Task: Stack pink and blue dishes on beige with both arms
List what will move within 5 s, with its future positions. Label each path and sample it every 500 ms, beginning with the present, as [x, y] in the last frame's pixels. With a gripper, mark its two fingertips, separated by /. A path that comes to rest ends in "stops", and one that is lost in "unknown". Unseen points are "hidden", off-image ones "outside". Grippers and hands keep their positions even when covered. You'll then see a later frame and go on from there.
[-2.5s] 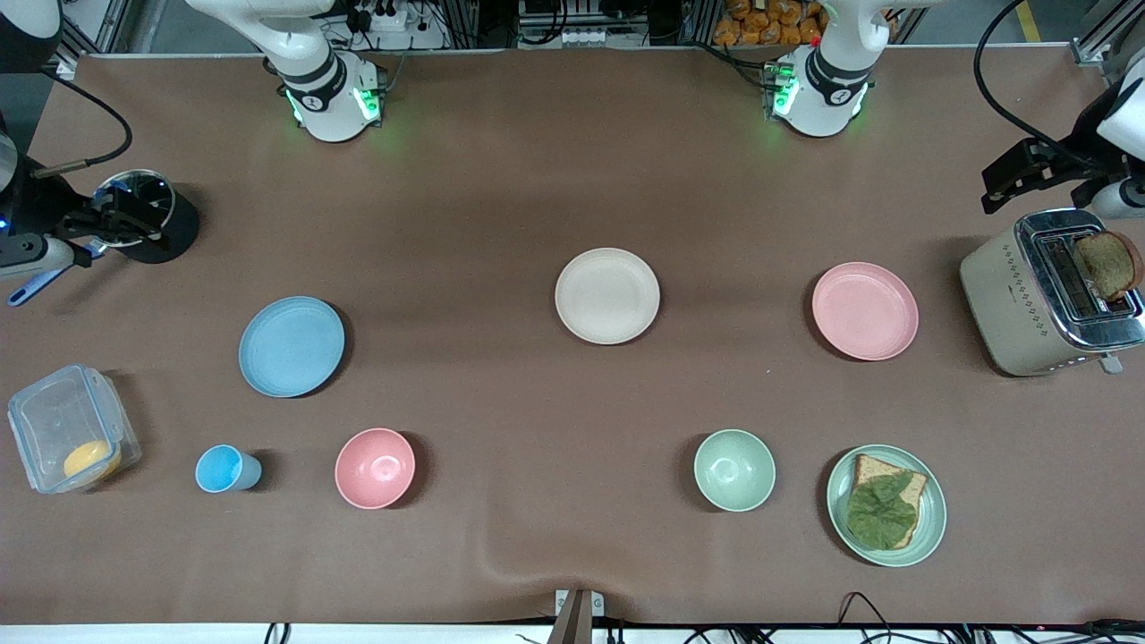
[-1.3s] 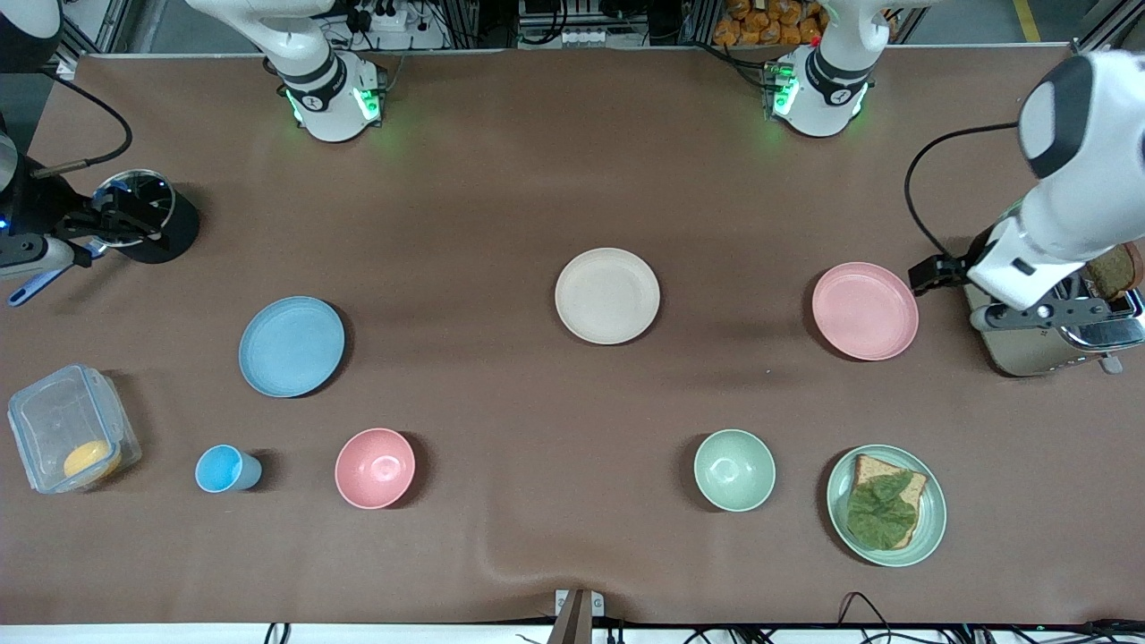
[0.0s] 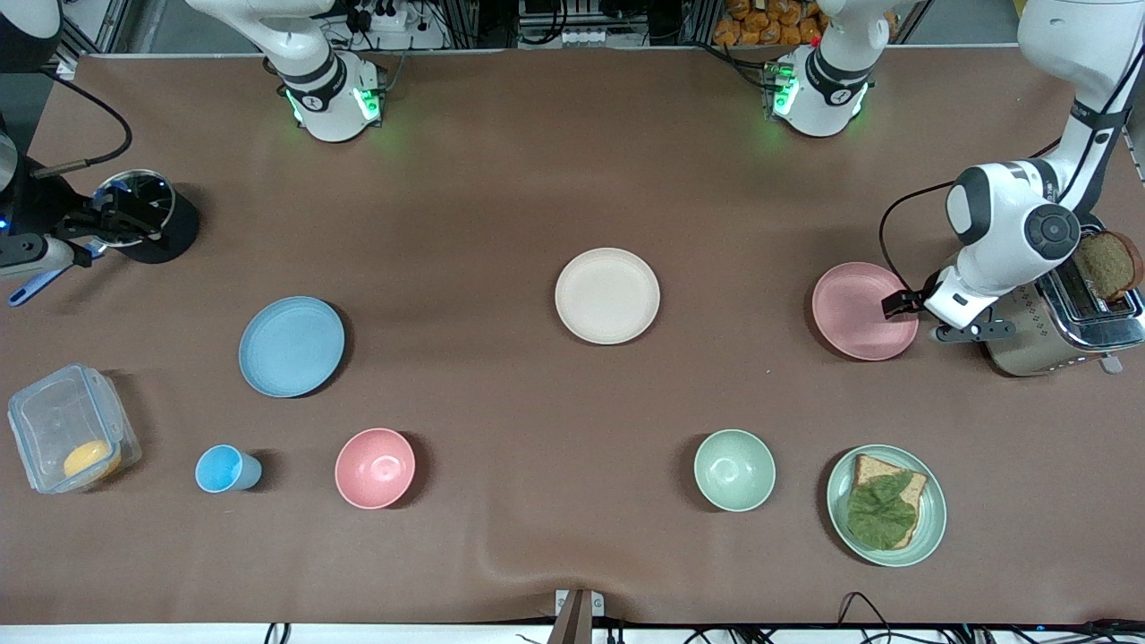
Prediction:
pink plate: [864, 311] [863, 316] [861, 321] [840, 344] [787, 352] [693, 335] [650, 316] [617, 295] [610, 291] stops
robot's left gripper: [889, 316]/[935, 313] [890, 318]/[926, 315] [903, 319]/[908, 319] [894, 341]/[896, 341] [850, 345]/[853, 345] [746, 321]/[749, 320] [693, 302]/[695, 302] [667, 282]/[669, 282] [658, 279]/[660, 279] [655, 275]/[658, 275] [648, 279]/[659, 277]
robot's right gripper: [95, 261]/[166, 246] [95, 261]/[166, 246] [95, 261]/[166, 246] [106, 264]/[174, 250] [179, 296]/[235, 282] [209, 320]/[260, 308] [219, 343]/[266, 335] [224, 346]/[268, 341] [232, 344]/[275, 338] [230, 344]/[272, 338] [249, 341]/[279, 337]

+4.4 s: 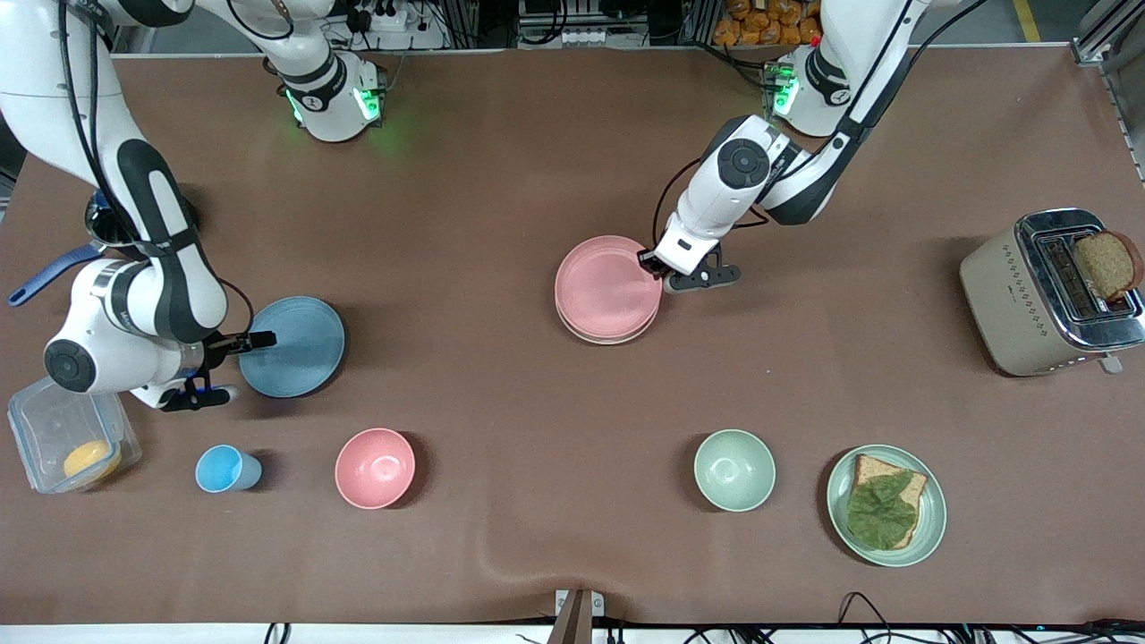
blue plate: [292, 347] [298, 346] [311, 343] [313, 342] [313, 340] [355, 332] [398, 324] [447, 314] [519, 302] [562, 303] [594, 296]
robot's left gripper: [656, 275]/[658, 275] [651, 278]/[657, 277] [654, 298]/[694, 291] [800, 282]/[864, 266] [916, 261]/[987, 245] [984, 246]/[1058, 231] [990, 250]/[1064, 237] [979, 256]/[1053, 243] [974, 260]/[1048, 248] [977, 250]/[1051, 238] [967, 242]/[1041, 230]
robot's right gripper: [229, 345]/[272, 338] [242, 342]/[278, 337] [267, 340]/[272, 339] [268, 341]/[270, 340] [266, 340]/[267, 339] [266, 335]/[268, 335] [298, 333]/[300, 333] [401, 308]/[403, 308] [470, 290]/[472, 290] [516, 285]/[518, 285] [549, 274]/[551, 274]

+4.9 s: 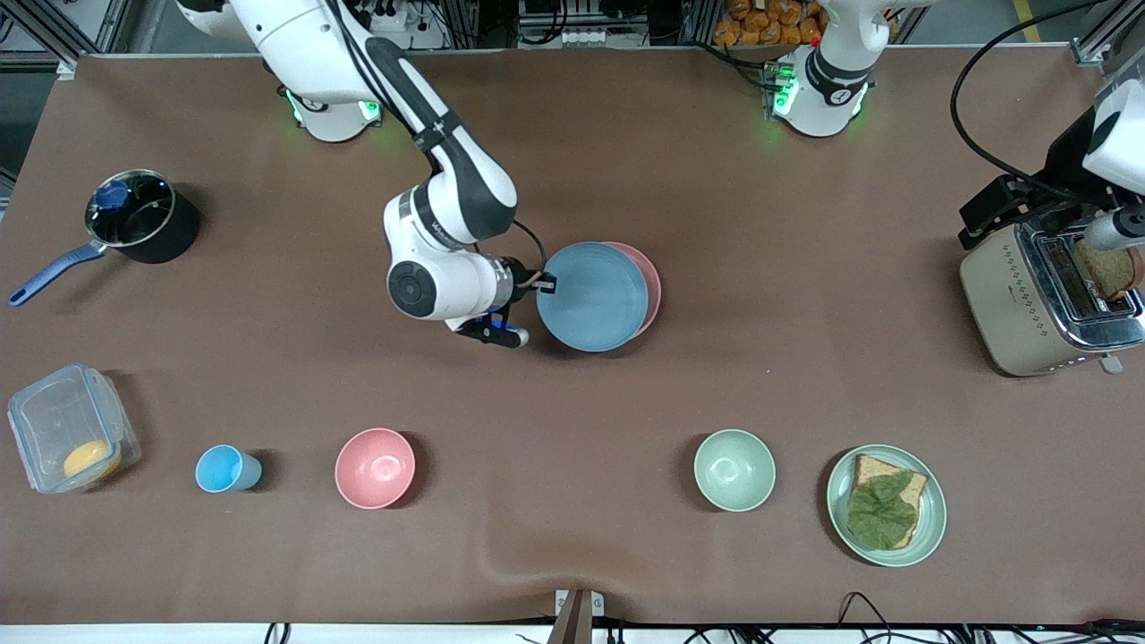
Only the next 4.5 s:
robot's right gripper: [545, 276]/[547, 276] [555, 272]/[557, 272] [563, 266]/[565, 266] [544, 264]/[573, 271] [413, 292]/[459, 296] [280, 302]/[328, 301] [212, 279]/[258, 272] [165, 263]/[221, 252] [103, 255]/[164, 243] [103, 249]/[169, 248]

